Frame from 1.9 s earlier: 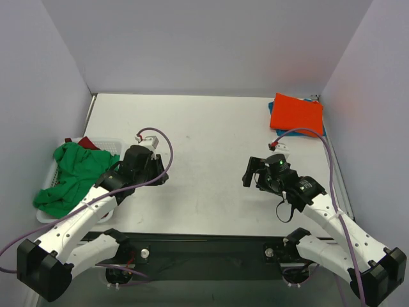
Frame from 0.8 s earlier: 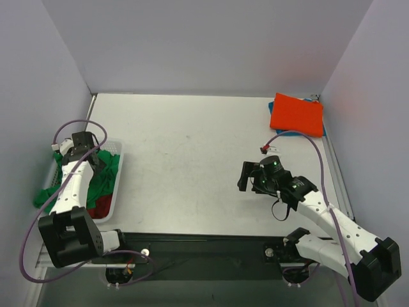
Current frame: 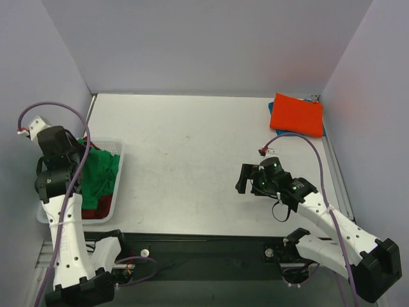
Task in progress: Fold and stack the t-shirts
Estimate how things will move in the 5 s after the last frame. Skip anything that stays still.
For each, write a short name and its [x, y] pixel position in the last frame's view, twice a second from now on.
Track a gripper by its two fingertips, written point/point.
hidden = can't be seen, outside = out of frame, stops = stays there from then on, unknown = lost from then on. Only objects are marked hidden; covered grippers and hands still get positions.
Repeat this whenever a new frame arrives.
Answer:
green t-shirt: [84, 177] [117, 140] [196, 156] [203, 167] [206, 171] [206, 171] [206, 171] [209, 169] [216, 162] [216, 145] [220, 77]
robot's left gripper: [81, 147]/[81, 147] [138, 82]/[138, 82] [207, 99]/[207, 99] [214, 150]/[224, 151] [152, 182]/[162, 178] [152, 202]/[160, 198] [158, 204]/[161, 202] [162, 188]/[162, 188] [145, 153]/[145, 153] [136, 109]/[136, 109] [128, 20]/[128, 20]
robot's right gripper: [237, 187]/[257, 188] [232, 171]/[252, 173] [235, 168]/[255, 170] [247, 180]/[266, 185] [246, 172]/[259, 177] [249, 167]/[260, 173] [248, 164]/[256, 170] [255, 163]/[255, 163] [284, 145]/[284, 145] [290, 120]/[291, 120] [296, 35]/[296, 36]

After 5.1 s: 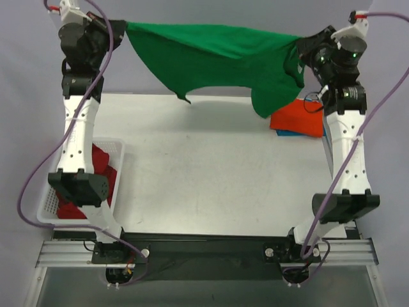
green t-shirt: [220, 61] [222, 131] [219, 145] [219, 145] [219, 145] [217, 148] [216, 158] [216, 157] [216, 151] stops
robot's left gripper: [122, 23]/[122, 23] [143, 140]/[143, 140] [152, 169]/[152, 169] [148, 175]/[148, 175] [146, 178]/[146, 178] [142, 181]/[142, 181] [136, 187]/[136, 187] [142, 182]/[142, 182] [148, 163]/[148, 163] [147, 157]/[147, 157] [144, 157]/[144, 157]
robot's right gripper: [297, 41]/[298, 41] [284, 141]/[284, 141] [277, 166]/[286, 173] [281, 193]/[288, 200] [282, 197]/[282, 197] [286, 194]/[286, 194] [287, 205]/[287, 205] [283, 186]/[283, 186] [280, 158]/[280, 158] [280, 149]/[280, 149] [278, 147]/[278, 147]

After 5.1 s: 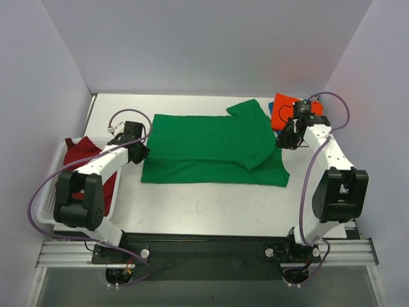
robot's left gripper: [144, 157]/[144, 157] [145, 158]/[145, 158] [146, 157]/[146, 157] [141, 158]/[150, 151] [141, 157]/[150, 150] [142, 160]/[151, 152] [143, 159]/[152, 152] [143, 160]/[152, 153] [144, 165]/[152, 158] stops
robot's right gripper: [277, 145]/[277, 145] [270, 141]/[270, 141] [265, 138]/[265, 138] [261, 132]/[268, 135] [251, 159]/[259, 164] [247, 160]/[249, 161] [237, 149]/[238, 149] [230, 140]/[238, 143] [247, 151]/[250, 152] [247, 157]/[249, 157] [237, 148]/[238, 149]

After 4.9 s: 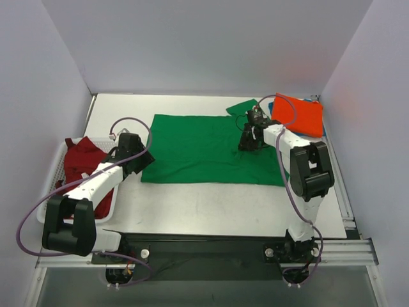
green t-shirt: [216, 148] [216, 148] [216, 148] [216, 148] [216, 148] [217, 149] [219, 155] [219, 165] [215, 175] stops
robot's left gripper: [145, 166]/[153, 159] [146, 166]/[154, 159] [142, 173]/[150, 167] [139, 182]/[148, 176] [144, 178]/[147, 177] [145, 178]/[146, 177] [141, 182]/[143, 181] [138, 192]/[139, 191] [133, 202]/[141, 195] [143, 155]/[153, 148] [154, 135]/[161, 131]
robot's right gripper: [239, 148]/[241, 149] [232, 149]/[234, 150] [250, 137]/[255, 140] [277, 177]/[282, 183] [282, 186]/[287, 193] [282, 183]/[283, 183] [289, 189]/[290, 189] [293, 199]/[293, 199] [290, 205]/[296, 215] [280, 165]/[291, 174] [270, 138]/[280, 144]

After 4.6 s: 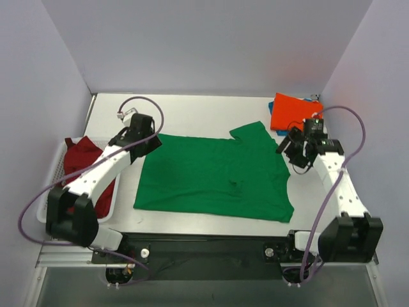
robot's left gripper: [147, 149]/[157, 143] [155, 134]/[162, 130] [157, 131]/[164, 127] [152, 133]/[159, 130] [152, 134]/[158, 131] [156, 134]/[156, 134] [157, 134]/[157, 133] [158, 133]/[159, 133] [160, 133]/[160, 133] [160, 133]/[160, 133] [156, 128]/[156, 128]
robot's right gripper: [278, 152]/[288, 160] [269, 136]/[279, 141] [264, 130]/[273, 135] [263, 128]/[272, 133] [261, 131]/[269, 135] [260, 126]/[268, 130] [263, 125]/[271, 128] [258, 127]/[265, 130] [261, 128]/[264, 129] [262, 129]/[262, 129] [270, 121]/[270, 121]

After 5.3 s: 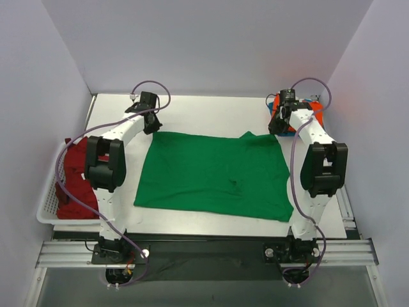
green t-shirt: [215, 175] [215, 180] [214, 186] stops
robot's left gripper: [154, 130]/[154, 130] [148, 142]/[148, 142] [142, 160]/[143, 159] [142, 167]/[142, 167] [139, 177]/[144, 173] [144, 173]/[152, 169] [160, 173]/[166, 171] [162, 175]/[168, 172] [162, 175]/[168, 173] [162, 174]/[168, 172] [171, 175]/[178, 173]
robot's right gripper: [271, 132]/[271, 132] [278, 147]/[278, 147] [278, 169]/[278, 169] [277, 178]/[277, 178] [271, 188]/[274, 190] [266, 174]/[270, 176] [246, 164]/[253, 166] [246, 169]/[246, 169] [245, 176]/[245, 176] [235, 189]/[236, 190] [267, 168]/[273, 171]

